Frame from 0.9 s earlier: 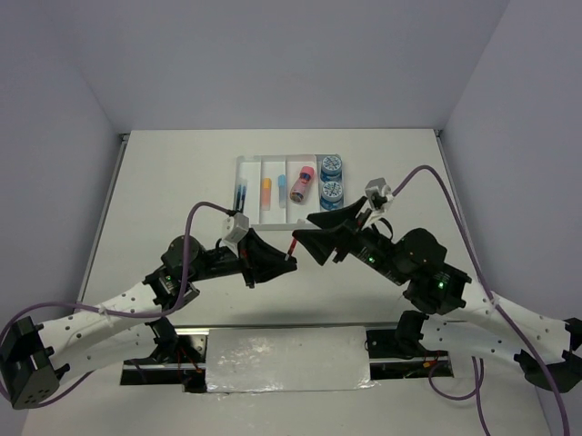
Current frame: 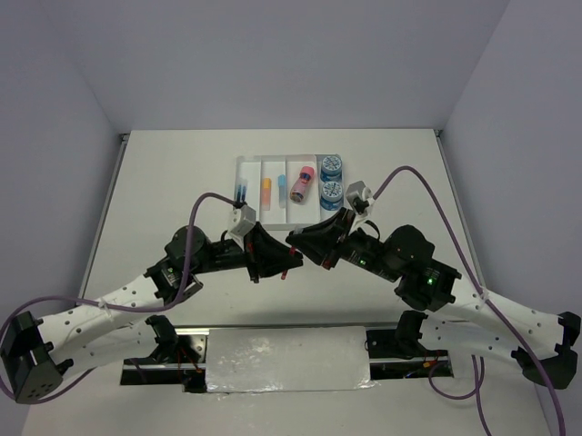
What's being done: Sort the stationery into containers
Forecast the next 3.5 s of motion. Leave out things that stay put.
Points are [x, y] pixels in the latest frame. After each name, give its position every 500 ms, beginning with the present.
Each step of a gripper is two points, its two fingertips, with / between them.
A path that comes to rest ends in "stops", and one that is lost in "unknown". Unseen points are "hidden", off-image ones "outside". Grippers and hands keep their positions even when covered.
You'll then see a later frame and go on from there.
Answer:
red pen: [290, 257] [284, 246] [268, 219] [252, 193] [247, 202] [246, 208] stops
robot's left gripper: [302, 256]/[302, 258] [291, 247]/[291, 247] [282, 241]/[282, 241] [258, 187]/[259, 187] [242, 206]/[245, 206] [236, 203]/[253, 202] [156, 182]/[189, 173] [113, 235]/[150, 222]
robot's right gripper: [287, 236]/[288, 234] [273, 229]/[275, 227] [255, 233]/[269, 218] [335, 190]/[361, 184] [349, 225]/[374, 214] [344, 230]/[367, 218] [370, 231]/[402, 225] [429, 235]/[466, 233]

